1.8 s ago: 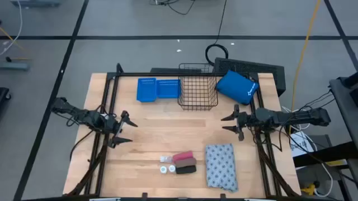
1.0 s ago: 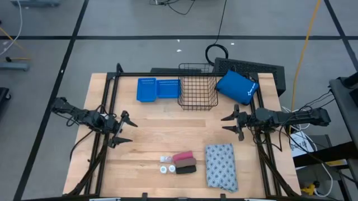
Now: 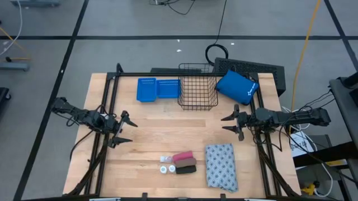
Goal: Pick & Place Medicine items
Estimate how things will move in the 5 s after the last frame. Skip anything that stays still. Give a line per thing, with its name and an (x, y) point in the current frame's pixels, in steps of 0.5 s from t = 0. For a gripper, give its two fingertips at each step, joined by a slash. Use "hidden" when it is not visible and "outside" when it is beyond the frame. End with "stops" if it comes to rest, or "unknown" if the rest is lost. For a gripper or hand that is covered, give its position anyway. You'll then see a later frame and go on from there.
robot's left gripper: (138, 127)/(132, 141) (138, 127)/(132, 141) (138, 127)/(132, 141) (138, 127)/(132, 141) (138, 127)/(132, 141) (138, 127)/(132, 141) (138, 127)/(132, 141) (138, 127)/(132, 141) (138, 124)/(133, 139) (137, 124)/(132, 138) (139, 120)/(135, 135)

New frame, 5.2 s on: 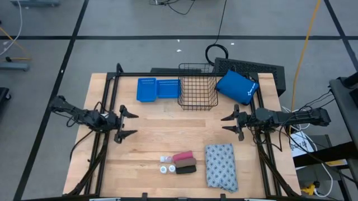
patterned blue folded cloth: (221, 167) (221, 167) (221, 167) (221, 167) (221, 167) (221, 167) (221, 167) (216, 168) (211, 168) (207, 165) (202, 162)
pink bandage roll: (182, 156) (182, 156) (182, 156) (182, 156) (182, 156) (182, 156) (182, 156) (182, 156) (182, 156) (180, 157) (175, 157)
brown bandage roll: (186, 162) (186, 162) (186, 162) (186, 162) (186, 162) (186, 162) (186, 162) (186, 162) (185, 163) (182, 164) (177, 164)
small labelled medicine bottle: (166, 159) (166, 159) (166, 159) (166, 159) (166, 159) (166, 159) (166, 159) (166, 159) (166, 159) (164, 161) (159, 163)
white-capped medicine bottle: (172, 169) (172, 169) (172, 169) (172, 169) (172, 169) (172, 169) (172, 169) (172, 169) (171, 169) (169, 170) (165, 173)
robot's right gripper: (222, 127)/(221, 121) (222, 128)/(221, 121) (223, 125)/(222, 119) (227, 122)/(225, 116) (226, 142)/(218, 131) (226, 161)/(231, 154) (236, 165)/(243, 162) (228, 164)/(234, 161) (220, 166)/(224, 163) (214, 158)/(218, 153) (208, 159)/(211, 153)

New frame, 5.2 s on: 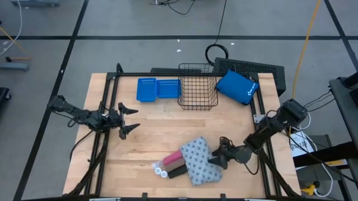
patterned blue folded cloth: (200, 161) (199, 162) (199, 162) (199, 162) (199, 162) (199, 158) (199, 150) (200, 141) (198, 131) (197, 123) (196, 117)
robot's right gripper: (207, 161)/(209, 155) (205, 159)/(207, 154) (206, 159)/(208, 154) (207, 157)/(209, 153) (208, 155)/(208, 154) (205, 154)/(205, 153) (208, 148)/(208, 147) (209, 139)/(209, 137) (207, 131)/(206, 129) (205, 123)/(205, 121) (205, 119)/(205, 118)

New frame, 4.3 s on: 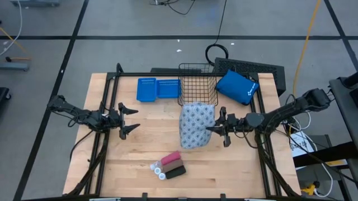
patterned blue folded cloth: (197, 125) (197, 119) (196, 114) (196, 108) (197, 102) (197, 91) (197, 82) (196, 82) (195, 88) stops
robot's right gripper: (206, 126)/(206, 124) (205, 121)/(205, 119) (204, 116)/(204, 115) (204, 109)/(204, 108) (205, 102)/(205, 101) (207, 95)/(207, 94) (204, 81)/(204, 80) (203, 82)/(203, 81) (202, 88)/(202, 87) (202, 85)/(202, 83) (201, 84)/(203, 81)

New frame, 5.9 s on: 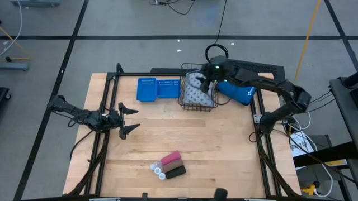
robot's right gripper: (196, 77)/(198, 72) (207, 92)/(208, 89) (204, 86)/(206, 83) (211, 97)/(211, 95) (210, 100)/(210, 99) (204, 82)/(204, 81) (205, 79)/(205, 79) (205, 82)/(205, 82) (207, 90)/(207, 90) (206, 94)/(206, 94) (204, 87)/(204, 87)

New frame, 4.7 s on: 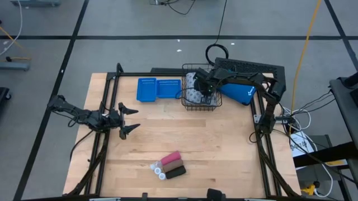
robot's right gripper: (205, 93)/(205, 93) (200, 90)/(200, 90) (196, 116)/(196, 116) (197, 111)/(197, 111) (198, 109)/(198, 109) (199, 106)/(199, 106) (206, 101)/(206, 101) (214, 108)/(214, 108) (220, 116)/(220, 116) (231, 115)/(231, 115) (230, 116)/(230, 116)

